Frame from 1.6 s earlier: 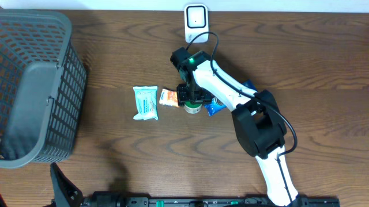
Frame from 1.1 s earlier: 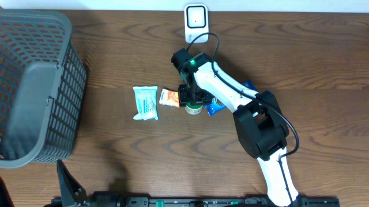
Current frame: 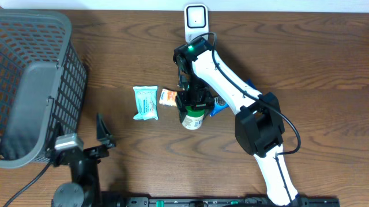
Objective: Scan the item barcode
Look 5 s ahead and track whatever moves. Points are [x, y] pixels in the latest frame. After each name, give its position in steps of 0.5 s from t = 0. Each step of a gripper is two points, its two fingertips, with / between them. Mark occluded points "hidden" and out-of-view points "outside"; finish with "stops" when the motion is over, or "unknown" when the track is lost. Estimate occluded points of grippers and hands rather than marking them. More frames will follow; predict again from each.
white jar with green lid: [194, 117] [193, 111] [193, 105] [192, 98] hidden hidden hidden hidden hidden hidden [367, 99]
left gripper: [58, 122]/[99, 113] [73, 122]/[111, 116] [88, 121]/[122, 118] [103, 120]/[134, 121] stops
right gripper: [182, 118]/[207, 113] [181, 110]/[207, 107] [180, 103]/[206, 100] [180, 95]/[206, 94] [184, 43]/[204, 40] [181, 20]/[205, 17] [180, 10]/[206, 8] [188, 6]/[213, 3] [281, 15]/[304, 10] outside outside

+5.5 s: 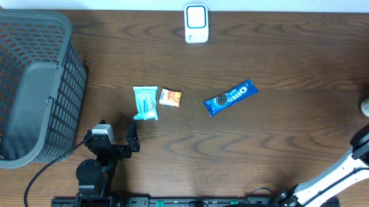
blue Oreo pack: [231, 98] [231, 98] [231, 98] [231, 98] [231, 98] [232, 98] [233, 99] [234, 99] [234, 99] [234, 100] [221, 89]
right gripper: outside outside outside [246, 70]/[283, 79] [220, 91]/[253, 101] [213, 86]/[238, 104] [224, 85]/[240, 102] [228, 85]/[243, 101] [224, 80]/[240, 97] [226, 85]/[238, 96] [219, 82]/[225, 87]

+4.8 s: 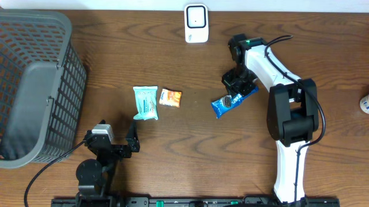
blue Oreo pack: [235, 100] [201, 72] [197, 74] [195, 75] [192, 74] [196, 79] [202, 98] [201, 108] [201, 108] [201, 108] [200, 101]
right gripper: [230, 92]/[238, 98] [203, 67]/[205, 70] [196, 68]/[205, 72] [190, 69]/[208, 73] [187, 71]/[202, 75] [191, 78]/[197, 82] [198, 96]/[201, 99] [196, 102]/[202, 105] [186, 109]/[197, 104] [184, 120]/[197, 108] [190, 120]/[200, 110]

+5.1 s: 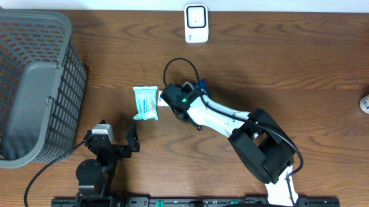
blue Oreo pack: [200, 99] [206, 112] [193, 111] [179, 107] [179, 92] [183, 71] [191, 39] [191, 10] [192, 14] [233, 34] [302, 63]
right gripper: [190, 118]/[200, 109] [199, 122]/[207, 113] [186, 115]/[190, 112] [173, 106]/[175, 108] [174, 92]/[176, 94] [178, 72]/[182, 75] [186, 30]/[191, 29] [187, 11]/[192, 9] [189, 14]/[194, 12] [231, 31]/[236, 29] [299, 57]/[305, 55]

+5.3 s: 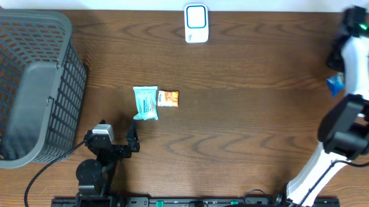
blue Oreo pack: [343, 81] [353, 102] [348, 99] stops
small orange packet: [168, 98] [168, 98] [168, 98] [168, 98] [168, 98] [168, 98] [172, 100] [183, 103] [189, 103] [191, 100] [191, 83]
right gripper: [340, 72]/[346, 70] [355, 97]/[362, 99] [294, 69]/[320, 88] [191, 74]/[222, 79] [176, 84]/[207, 87] [161, 93]/[192, 96] [157, 100]/[187, 101] [172, 102]/[195, 101] [179, 101]/[199, 99] [183, 98]/[201, 94] [184, 82]/[201, 78]

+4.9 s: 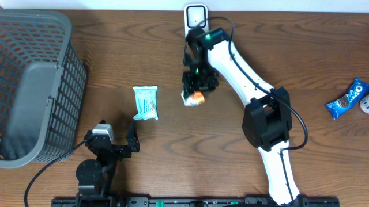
small orange packet: [193, 97] [184, 28] hidden [197, 8] hidden hidden hidden [332, 79] stops
right gripper: [185, 95]/[203, 91] [179, 29]/[194, 26] [193, 8]/[206, 6] [193, 9]/[205, 7] [213, 12]/[226, 10] [247, 18]/[261, 15] [278, 30]/[296, 33] [307, 47]/[331, 59] [280, 45]/[306, 58] [167, 81]/[193, 78] [137, 106]/[165, 109]

